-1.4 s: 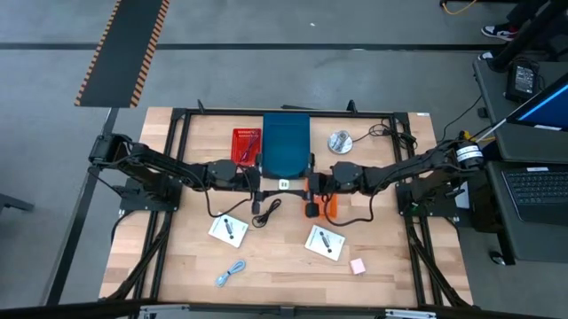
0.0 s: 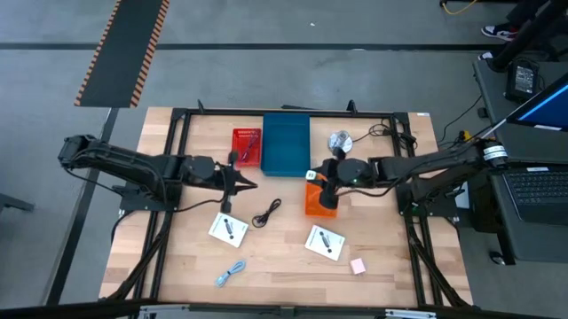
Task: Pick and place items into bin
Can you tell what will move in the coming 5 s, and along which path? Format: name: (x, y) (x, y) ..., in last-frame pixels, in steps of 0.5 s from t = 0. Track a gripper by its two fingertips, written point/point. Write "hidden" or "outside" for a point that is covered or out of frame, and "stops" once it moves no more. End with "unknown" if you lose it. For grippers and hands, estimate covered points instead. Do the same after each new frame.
small green and white charger plug: (311, 175) (318, 180) (319, 186) hidden hidden hidden hidden hidden hidden hidden hidden
robot's left gripper: (257, 186)/(257, 186) (257, 186)/(257, 186) (257, 186)/(257, 186) (257, 186)/(257, 186) (257, 186)/(257, 186) (257, 186)/(257, 186) (257, 187)/(257, 187) (246, 208)/(246, 208) (227, 223)/(227, 223) (214, 232)/(214, 232) (210, 232)/(210, 232)
robot's right gripper: (310, 180)/(311, 173) (317, 183)/(320, 177) (317, 194)/(320, 189) (318, 199)/(321, 194) (317, 198)/(322, 191) (318, 192)/(320, 187) (299, 201)/(299, 198) (288, 203)/(289, 199) (265, 209)/(265, 205) (253, 216)/(252, 210) (255, 222)/(253, 216)

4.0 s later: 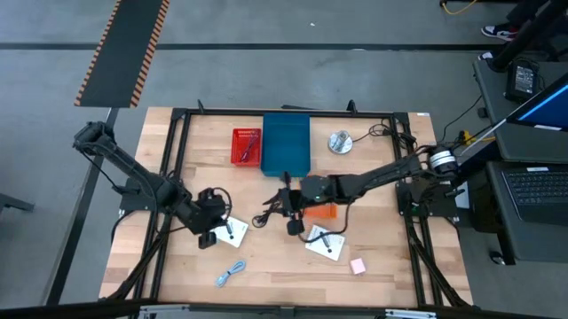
robot's left gripper: (226, 224)/(226, 224) (213, 231)/(213, 231) (210, 232)/(210, 232) (208, 235)/(208, 235) (211, 233)/(211, 233) stops
robot's right gripper: (264, 210)/(263, 205) (254, 216)/(252, 210) (255, 223)/(253, 217) (256, 235)/(253, 226) (253, 239)/(249, 226) (253, 240)/(249, 226) (253, 240)/(249, 226) (253, 240)/(249, 226) (253, 233)/(250, 219) (252, 233)/(250, 220) (252, 235)/(247, 224)

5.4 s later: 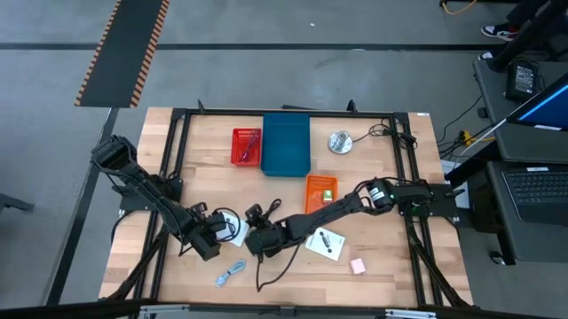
white adapter box: (230, 229) (228, 228) (228, 228) (228, 228) (227, 229) (228, 229) (236, 222) (249, 210) (263, 193) (276, 171) (282, 152)
robot's left gripper: (214, 232)/(214, 232) (215, 233)/(215, 233) (215, 234)/(215, 234) (217, 239)/(217, 239) (224, 238)/(224, 238) (225, 224)/(225, 224) (224, 216)/(224, 216) (225, 209)/(225, 209) (230, 203)/(230, 203) (246, 201)/(246, 201) (250, 190)/(250, 190)
robot's right gripper: (252, 231)/(247, 221) (249, 227)/(244, 217) (244, 228)/(240, 219) (242, 225)/(239, 221) (240, 224)/(239, 223) (243, 224)/(243, 224) (249, 219)/(249, 219) (267, 212)/(267, 212) (282, 200)/(282, 200) (291, 179)/(291, 179) (296, 161)/(296, 161)

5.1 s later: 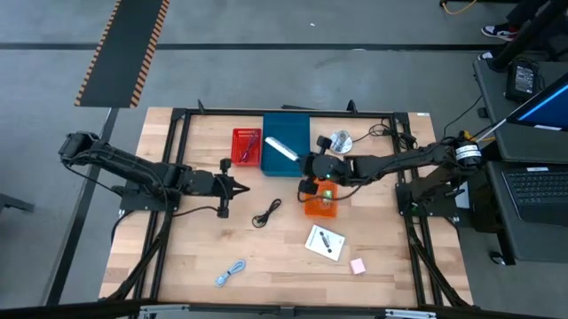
white adapter box: (282, 149) (287, 130) (287, 134) (288, 138) stops
robot's left gripper: (250, 189)/(250, 189) (250, 189)/(250, 189) (250, 188)/(250, 188) (250, 187)/(250, 187) (249, 187)/(249, 187) (249, 187)/(249, 187) (249, 187)/(249, 187) (249, 187)/(249, 187) (249, 188)/(249, 188) (249, 200)/(249, 200) (257, 199)/(257, 199)
robot's right gripper: (297, 158)/(297, 158) (304, 140)/(304, 140) (303, 141)/(303, 141) (302, 142)/(302, 142) (303, 141)/(303, 141) (303, 142)/(303, 138) (300, 141)/(300, 136) (292, 144)/(293, 139) (285, 166)/(286, 163) (295, 182)/(295, 182) (306, 185)/(306, 184)

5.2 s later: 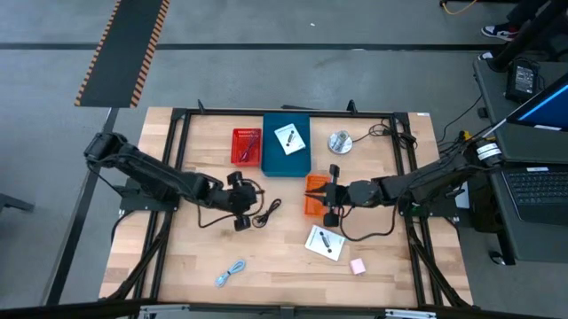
coiled black cable: (266, 214) (266, 214) (266, 214) (266, 214) (266, 214) (266, 213) (265, 211) (263, 203) (260, 202) (258, 201) (250, 179)
robot's left gripper: (256, 202)/(256, 202) (264, 198)/(264, 198) (262, 197)/(264, 200) (264, 199)/(269, 207) (267, 208)/(272, 217) (265, 210)/(268, 217) (261, 216)/(262, 218) (260, 205)/(260, 207) (260, 202)/(260, 204) (259, 201)/(258, 203) (256, 176)/(257, 178)

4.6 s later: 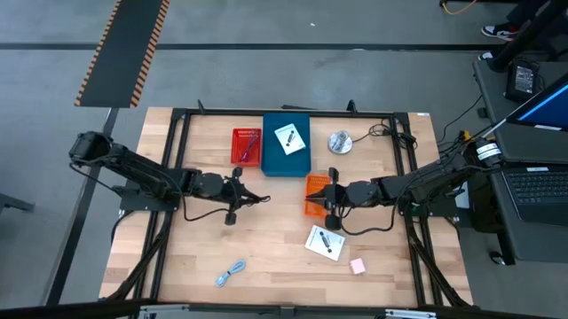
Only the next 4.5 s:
coiled black cable: (257, 200) (248, 174) hidden hidden hidden hidden hidden hidden (248, 148) (248, 148)
robot's left gripper: (260, 200)/(259, 201) (254, 171)/(255, 172) (252, 150)/(253, 152) (252, 138)/(253, 139) (250, 140)/(252, 141) (249, 141)/(253, 143) (251, 138)/(255, 141) (262, 150)/(263, 154) (276, 179)/(276, 182) (282, 211)/(282, 211)
robot's right gripper: (306, 199)/(306, 198) (305, 198)/(305, 197) (303, 186)/(303, 185) (306, 183)/(306, 182) (306, 183)/(306, 182) (306, 183)/(306, 182) (306, 183)/(306, 182) (306, 183)/(306, 182) (306, 185)/(306, 184) (307, 193)/(307, 193)

